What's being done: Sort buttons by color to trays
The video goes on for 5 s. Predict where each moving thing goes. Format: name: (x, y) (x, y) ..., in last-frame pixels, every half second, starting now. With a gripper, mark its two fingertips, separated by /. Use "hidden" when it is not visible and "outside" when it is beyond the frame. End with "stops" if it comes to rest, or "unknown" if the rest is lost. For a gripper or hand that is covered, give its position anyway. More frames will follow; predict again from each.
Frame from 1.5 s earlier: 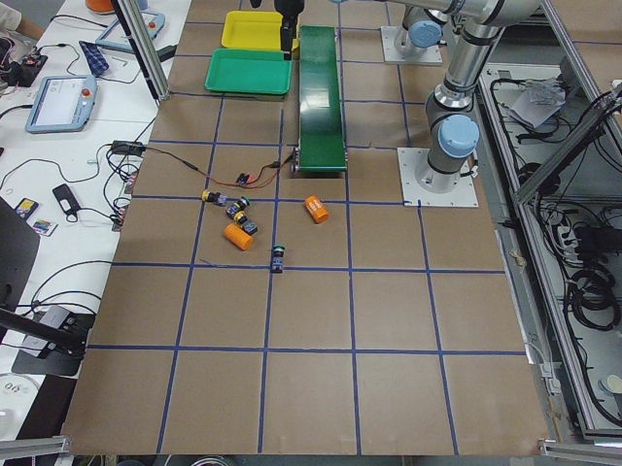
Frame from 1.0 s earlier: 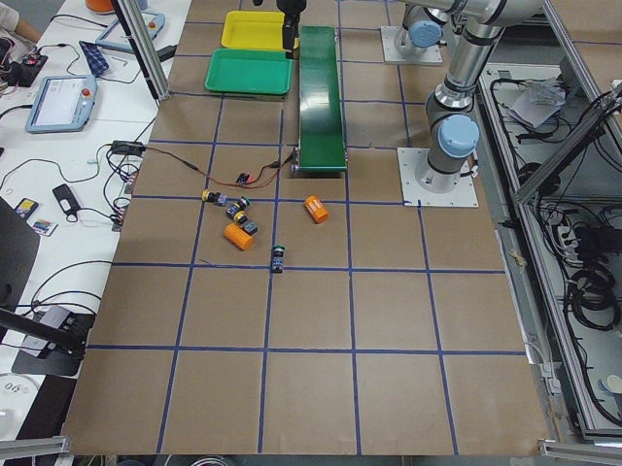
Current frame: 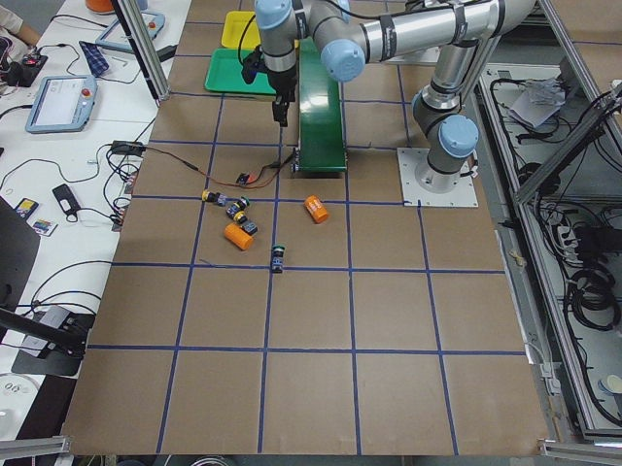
orange cylinder with white print: (316, 209) (316, 209) (316, 209) (316, 209) (314, 208) (312, 182) (315, 155) (322, 144) (328, 134) (327, 131) hidden
robot's left gripper: (285, 126)/(292, 103) (293, 194)/(307, 173) (305, 205)/(322, 187) (301, 213)/(319, 196) (304, 213)/(315, 204) (301, 186)/(312, 178) (308, 143)/(320, 138) (311, 138)/(328, 134) (284, 145)/(309, 137) (246, 176)/(265, 159) (220, 205)/(231, 184)

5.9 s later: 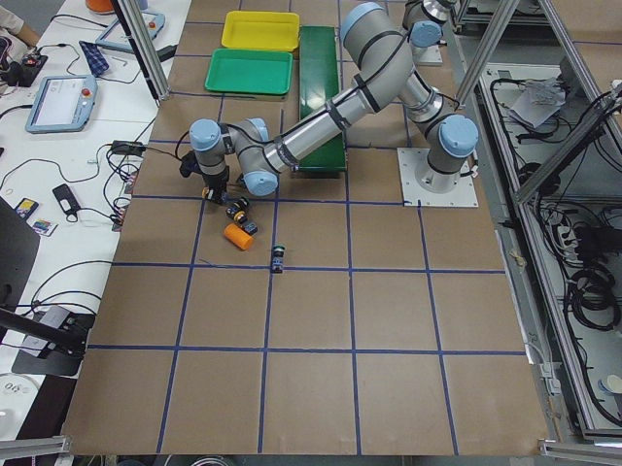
orange cylinder with white print: hidden hidden hidden (324, 110) hidden hidden hidden hidden hidden (321, 88) (321, 85)
yellow push button: (214, 197) (242, 175) (271, 154) (307, 141) (312, 138) (316, 136) (320, 133) (320, 129) (320, 125) (320, 122) hidden
plain orange cylinder: (238, 236) (238, 236) (238, 236) (238, 236) (238, 236) (238, 236) (238, 236) (238, 236) (238, 236) (240, 232) (248, 212)
robot's left gripper: (220, 203)/(224, 194) (238, 187)/(241, 177) (280, 159)/(281, 150) (314, 147)/(314, 138) (327, 147)/(326, 137) (311, 147)/(313, 127) (269, 185)/(279, 163) (229, 232)/(249, 212) (224, 246)/(246, 228) (232, 253)/(251, 236) (239, 247)/(250, 237)

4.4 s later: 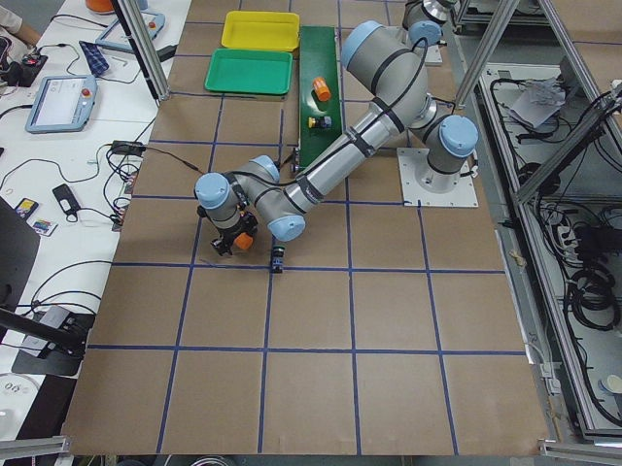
orange cylinder with white print: (321, 88) (321, 85) (321, 82) hidden hidden hidden hidden hidden (320, 63) (320, 61) (320, 58)
yellow push button: (320, 122) hidden hidden hidden (319, 109) hidden hidden hidden hidden (318, 90) (318, 88)
plain orange cylinder: (238, 236) (246, 216) (255, 197) (280, 166) (308, 141) (319, 138) (324, 135) (324, 132) (323, 128) (323, 124) (323, 120)
robot's left gripper: (231, 252)/(251, 235) (239, 249)/(250, 238) (247, 227)/(257, 216) (288, 174)/(293, 162) (318, 142)/(324, 131) (324, 143)/(335, 136) (318, 144)/(333, 137) (293, 152)/(314, 140) (259, 187)/(281, 172) (238, 226)/(263, 213) (242, 235)/(265, 222)
robot's right gripper: outside outside outside outside outside outside outside outside outside (322, 4)/outside (313, 13)/(317, 1)

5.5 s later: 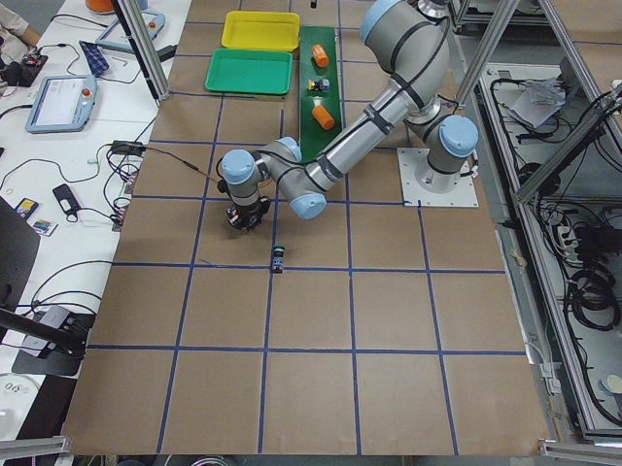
orange cylinder with white print: (320, 55) (320, 52) (320, 50) (320, 47) (320, 45) (319, 42) (319, 40) (319, 37) (319, 35) stops
yellow push button: (318, 85) hidden hidden hidden hidden hidden (318, 67) (318, 65) (318, 63) (318, 60) (310, 47)
plain orange cylinder: (323, 116) hidden hidden hidden (323, 103) (322, 101) (321, 97) (320, 94) (320, 91) (320, 88) (320, 85)
yellow push button: (245, 220) (270, 184) (288, 163) (303, 153) (319, 143) hidden hidden hidden hidden (324, 121) hidden
green push button: hidden (237, 207) (237, 207) (237, 207) (237, 207) (237, 207) (237, 207) (237, 207) (237, 207) (237, 207) (248, 196)
robot's left gripper: (249, 229)/(259, 222) (271, 196)/(278, 186) (314, 158)/(317, 148) (338, 144)/(338, 135) (325, 147)/(325, 130) (283, 159)/(289, 139) (248, 194)/(249, 172) (240, 219)/(239, 197) (230, 219)/(226, 196) (233, 220)/(230, 202) (237, 218)/(235, 204)
robot's right gripper: (313, 10)/outside (313, 9)/outside (316, 3)/outside (318, 6)/outside (319, 13)/(322, 1) (313, 26)/(315, 15) (311, 44)/(312, 32) (313, 56)/(314, 43) (316, 64)/(316, 52) (319, 68)/(320, 58) (319, 61)/(319, 55)

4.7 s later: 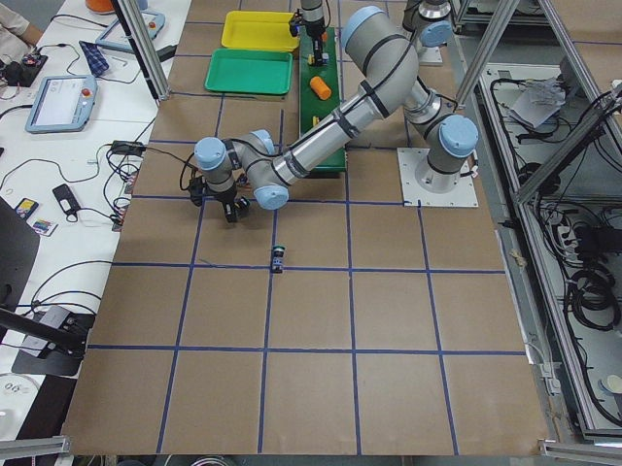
orange cylinder with white print: (319, 32) (319, 29) (319, 27) (319, 24) (319, 21) (316, 19) (311, 19) stops
yellow push button: (318, 59) (306, 40) (295, 22) (287, 16) (281, 22) (279, 27) (278, 31) stops
plain orange cylinder: (320, 87) (320, 84) (320, 81) hidden hidden hidden hidden (320, 67) (319, 64) (319, 61) (319, 58)
yellow push button: (324, 121) hidden hidden hidden (323, 105) (323, 103) (323, 100) (323, 97) (322, 94) (322, 91) (322, 88)
green push button: (237, 207) (254, 190) (271, 173) (291, 157) (313, 142) hidden hidden hidden hidden hidden (320, 114)
robot's left gripper: (235, 220)/(231, 202) (239, 215)/(237, 203) (257, 194)/(256, 186) (299, 152)/(299, 145) (318, 138)/(318, 130) (308, 140)/(310, 125) (281, 160)/(285, 138) (263, 213)/(279, 191) (255, 243)/(281, 231) (262, 259)/(289, 251) (271, 261)/(288, 255)
robot's right gripper: (321, 67)/(321, 61) (315, 53)/(315, 47) (297, 27)/(298, 21) (287, 27)/(288, 22) (282, 33)/(283, 28) (278, 33)/(280, 27) (279, 32)/(281, 25) (279, 32)/(282, 24) (279, 28)/(284, 15) (285, 21)/(290, 9) (297, 25)/(300, 13)

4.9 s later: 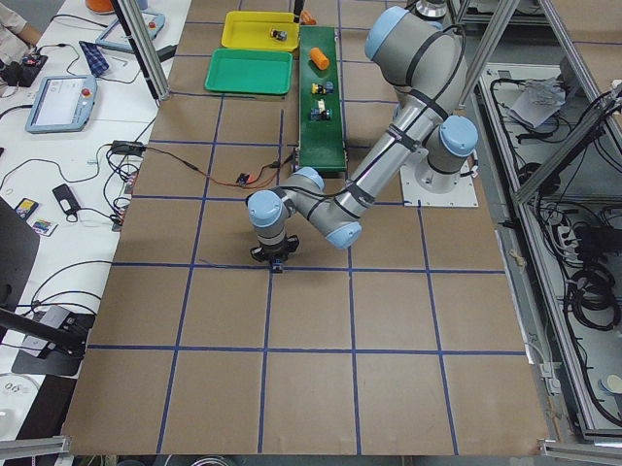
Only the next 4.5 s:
yellow push button: (322, 88) hidden hidden hidden hidden hidden hidden hidden (322, 61) (321, 59)
green push button: (320, 115) (319, 111) (319, 107) (319, 103) (319, 99) (319, 96) (319, 93) (318, 89) (318, 86) (318, 83)
green push button: (277, 258) (287, 220) (297, 182) (307, 144) (309, 140) (312, 137) (312, 133) (311, 129) (311, 125) (311, 121)
robot's left gripper: (269, 262)/(289, 256) (280, 239)/(288, 234) (288, 186)/(292, 178) (306, 149)/(307, 142) (309, 145)/(309, 138) (309, 144)/(309, 127) (306, 122)/(306, 102) (296, 89)/(297, 69) stops
robot's right gripper: (296, 24)/(300, 12) (303, 23)/(306, 11) (304, 24)/(307, 12) (305, 28)/(308, 17) (309, 40)/(311, 29) (311, 48)/(314, 36) (315, 59)/(319, 46) (316, 65)/(321, 52) (317, 68)/(322, 55) (320, 68)/(324, 58)

